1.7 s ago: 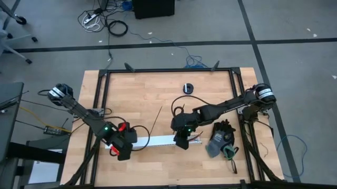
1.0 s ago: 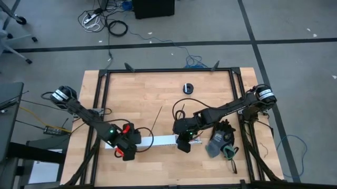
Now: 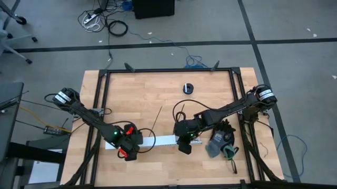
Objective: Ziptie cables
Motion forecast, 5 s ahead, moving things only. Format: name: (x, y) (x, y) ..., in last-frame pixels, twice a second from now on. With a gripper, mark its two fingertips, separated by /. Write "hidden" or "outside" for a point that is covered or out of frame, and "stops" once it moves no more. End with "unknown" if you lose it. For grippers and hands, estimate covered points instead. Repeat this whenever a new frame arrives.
robot's right gripper: (177, 144)/(178, 143) (184, 144)/(184, 143) (191, 140)/(191, 139) (201, 142)/(201, 142) (206, 142)/(206, 142) (203, 142)/(203, 142) (202, 141)/(202, 141) (200, 141)/(200, 141) (200, 141)/(200, 141) (204, 136)/(204, 136) (200, 130)/(200, 130)

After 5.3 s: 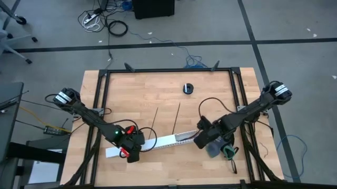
robot's right gripper: (200, 136)/(200, 136) (207, 135)/(207, 135) (180, 134)/(180, 134) (179, 132)/(179, 132) (177, 136)/(177, 136) (178, 139)/(178, 139) (193, 126)/(193, 126) (202, 134)/(202, 134) (199, 134)/(199, 134) (190, 137)/(190, 137) (199, 128)/(199, 128)

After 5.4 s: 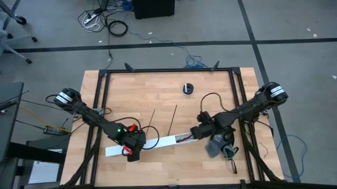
robot's left gripper: (139, 143)/(140, 151) (139, 143)/(139, 152) (139, 144)/(139, 152) (139, 144)/(139, 152) (139, 144)/(140, 152) (140, 144)/(141, 153) (140, 145)/(140, 153) (143, 148)/(143, 156) stops
robot's right gripper: (201, 128)/(201, 128) (195, 134)/(195, 134) (197, 133)/(197, 133) (193, 131)/(193, 131) (194, 132)/(194, 132) (198, 130)/(198, 130) (192, 130)/(192, 130) (191, 131)/(191, 131) (195, 129)/(195, 129) (182, 143)/(182, 141) (183, 149)/(183, 139)

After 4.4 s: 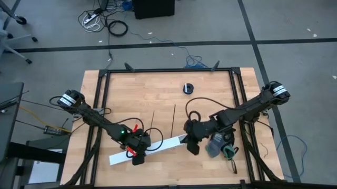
red and black zip-tied cable bundle: (168, 143) (168, 145) (169, 146) (169, 147) stops
robot's right gripper: (182, 141)/(182, 141) (183, 148)/(183, 139) (183, 152)/(183, 140) (183, 152)/(181, 140) (183, 152)/(180, 140) (184, 154)/(182, 142) (184, 152)/(182, 143) stops

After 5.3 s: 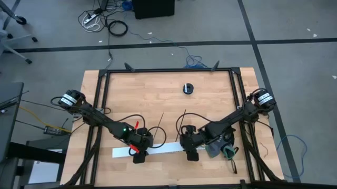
robot's right gripper: (184, 151)/(184, 142) (188, 153)/(187, 144) (186, 153)/(186, 144) (186, 152)/(185, 144) (185, 152)/(185, 144) (185, 151)/(185, 143) (186, 152)/(185, 144) (187, 153)/(188, 144) (189, 153)/(189, 143) (197, 154)/(197, 144) (199, 154)/(198, 145)

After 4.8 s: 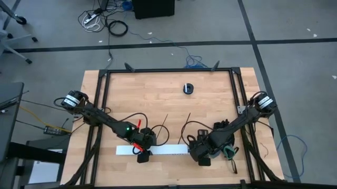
robot's right gripper: (199, 155)/(199, 145) (198, 154)/(198, 145) (196, 153)/(196, 145) (196, 153)/(196, 145) (194, 148)/(194, 140) (192, 145)/(193, 137) (191, 145)/(192, 137) (193, 146)/(194, 139) (194, 154)/(196, 142) (189, 153)/(190, 140) (189, 151)/(190, 141)

